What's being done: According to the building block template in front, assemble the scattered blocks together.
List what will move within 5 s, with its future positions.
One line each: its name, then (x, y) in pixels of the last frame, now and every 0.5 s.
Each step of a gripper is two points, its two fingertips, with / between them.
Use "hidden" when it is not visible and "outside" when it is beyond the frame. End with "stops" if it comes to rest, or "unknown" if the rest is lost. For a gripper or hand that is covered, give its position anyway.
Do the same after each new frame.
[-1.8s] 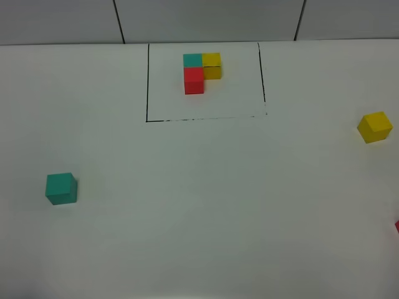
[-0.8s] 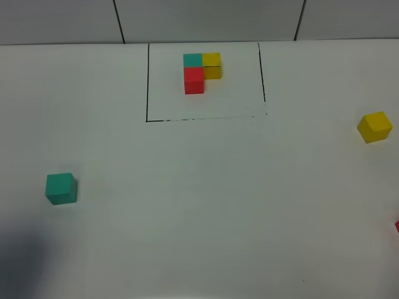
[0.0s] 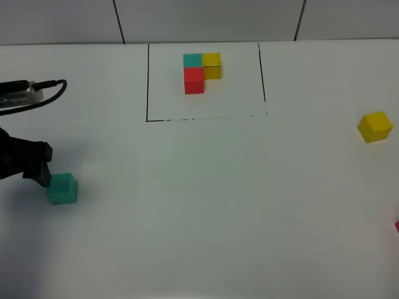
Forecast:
teal cube: (62, 189) (62, 189) (62, 189) (61, 188) (71, 178) (125, 139) (154, 132) (178, 133) (202, 135) (208, 137) (208, 137)
left gripper: (47, 186)/(0, 189) (59, 189)/(12, 193) (72, 192)/(24, 197) (80, 194)/(35, 198) (85, 182)/(55, 181) (137, 148)/(114, 140) (163, 144)/(147, 131) (183, 148)/(174, 130) (203, 152)/(201, 129) (208, 157)/(208, 132) (208, 158)/(208, 132)

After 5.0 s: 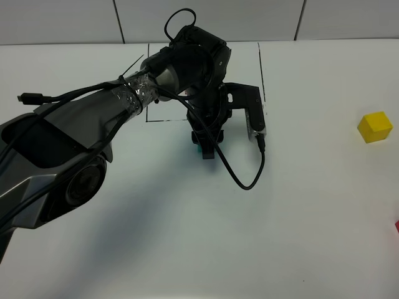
left gripper: (208, 158)/(208, 132) (215, 157)/(210, 123) (220, 131)/(210, 103) (192, 95)/(178, 72) (140, 63)/(126, 45) (90, 85)/(76, 72) (40, 107)/(25, 99) outside outside outside outside

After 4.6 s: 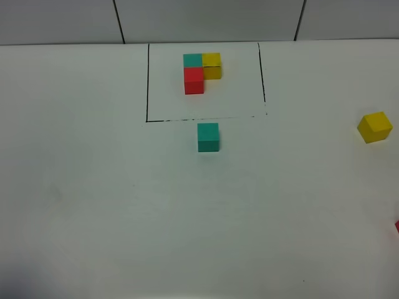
right gripper: outside outside outside outside outside outside outside outside (370, 159)/(398, 146) (361, 138)/(398, 123) (362, 135)/(398, 119)

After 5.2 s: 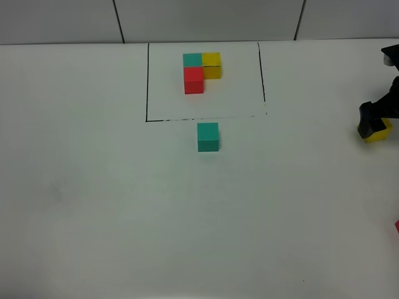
yellow cube: (375, 127) (375, 127) (377, 127) (380, 127) (353, 125) (299, 127) (262, 133) (242, 136) (238, 136) (237, 136) (233, 136)
right gripper: (363, 137)/(398, 121) (363, 133)/(398, 118) (365, 135)/(397, 121) (368, 136)/(396, 123) (345, 138)/(365, 123) (300, 144)/(306, 124) (267, 152)/(265, 128) (248, 155)/(246, 130) (246, 156)/(243, 130) (246, 156)/(243, 130) (242, 155)/(239, 130)

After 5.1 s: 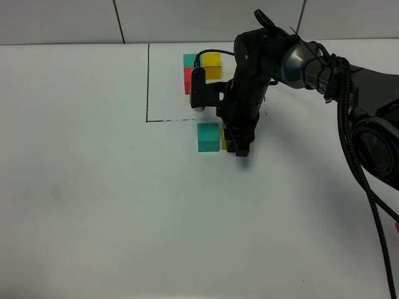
right gripper: (241, 155)/(239, 130) (238, 157)/(235, 131) (238, 157)/(235, 131) (236, 161)/(237, 127) (260, 155)/(270, 118) (320, 165)/(352, 144) (365, 200)/(398, 187) (384, 233)/(398, 218) (387, 231)/(398, 217) (388, 236)/(398, 221) (393, 238)/(398, 224)

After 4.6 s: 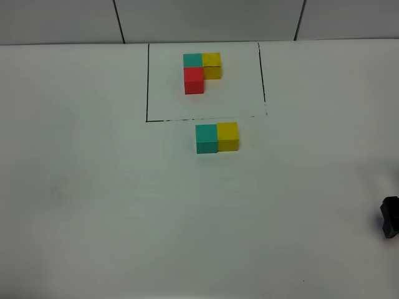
red cube: hidden hidden (398, 229) (363, 224) (327, 219) (287, 213) (231, 205) (216, 189) (214, 180) (210, 176) (207, 174)
right gripper: (388, 237)/(398, 222) (394, 239)/(398, 225) (398, 230)/(398, 221) (359, 228)/(369, 221) (318, 225)/(340, 221) (274, 222)/(304, 220) (218, 214)/(246, 210) (203, 199)/(230, 194) (201, 190)/(228, 185) (197, 185)/(224, 181) (194, 182)/(220, 179)

